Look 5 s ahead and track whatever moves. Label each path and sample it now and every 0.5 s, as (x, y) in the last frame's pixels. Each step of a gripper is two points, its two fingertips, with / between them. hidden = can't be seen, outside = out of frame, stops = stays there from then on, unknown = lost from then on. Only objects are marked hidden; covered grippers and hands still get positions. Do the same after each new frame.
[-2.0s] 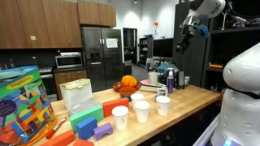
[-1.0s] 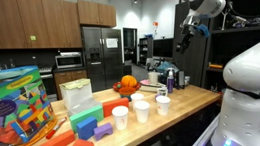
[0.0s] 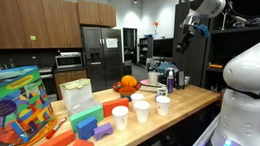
gripper: (181, 54)/(177, 52) (181, 54)/(177, 52) (181, 54)/(177, 52) (181, 54)/(177, 53) (179, 62)/(177, 62) (172, 67)/(172, 70) (162, 65)/(163, 69) (159, 75)/(164, 80) (161, 81)/(166, 85) (158, 79)/(163, 83) (157, 79)/(163, 84)

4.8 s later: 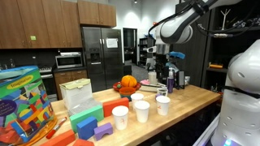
white paper cup with red mark: (163, 105) (163, 105) (163, 105) (163, 105) (163, 105) (162, 104) (161, 100) (159, 91) (155, 81) (151, 82) (146, 83)
gripper: (158, 79)/(163, 83) (154, 82)/(160, 87) (153, 91)/(160, 95) (154, 97)/(162, 101) (153, 99)/(160, 103) (156, 103)/(158, 103) (159, 101)/(160, 101) (154, 88)/(154, 88) (151, 79)/(151, 79) (148, 81)/(148, 81) (142, 80)/(142, 80)

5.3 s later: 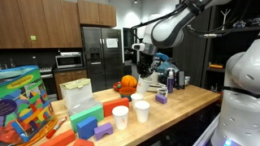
white paper cup with red mark: (143, 85) (142, 87) (140, 88) (139, 90) (138, 91) (138, 94) (138, 98) (138, 99) stops
gripper: (140, 82)/(140, 82) (138, 83)/(138, 83) (136, 85)/(136, 85) (136, 88)/(136, 88) (136, 90)/(136, 90) (135, 93)/(135, 93) (134, 94)/(137, 96) (131, 91)/(138, 96) (127, 89)/(136, 96) (124, 93)/(134, 100) (125, 99)/(137, 107)

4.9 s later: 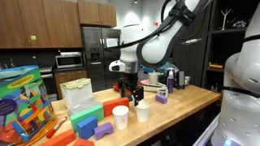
gripper: (124, 97)/(136, 105) (128, 105)/(143, 113) (127, 107)/(142, 116) (124, 106)/(138, 116) (124, 109)/(138, 119) (124, 107)/(136, 117) (124, 96)/(133, 106) (123, 95)/(133, 105) (119, 99)/(130, 110) (118, 102)/(129, 114) (118, 106)/(130, 118)

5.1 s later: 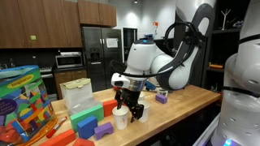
white paper cup with red mark: (121, 117) (121, 117) (127, 117) (129, 116) (128, 111) (126, 99) (129, 83) (137, 75) (141, 75) (140, 81) (140, 86)
gripper: (119, 108)/(131, 120) (123, 117)/(136, 128) (130, 121)/(135, 126) (133, 124)/(133, 124) (132, 120)/(132, 120) (128, 109)/(128, 109) (130, 91)/(130, 91) (141, 80)/(141, 80) (145, 79)/(145, 79) (144, 85)/(144, 85) (144, 90)/(144, 90)

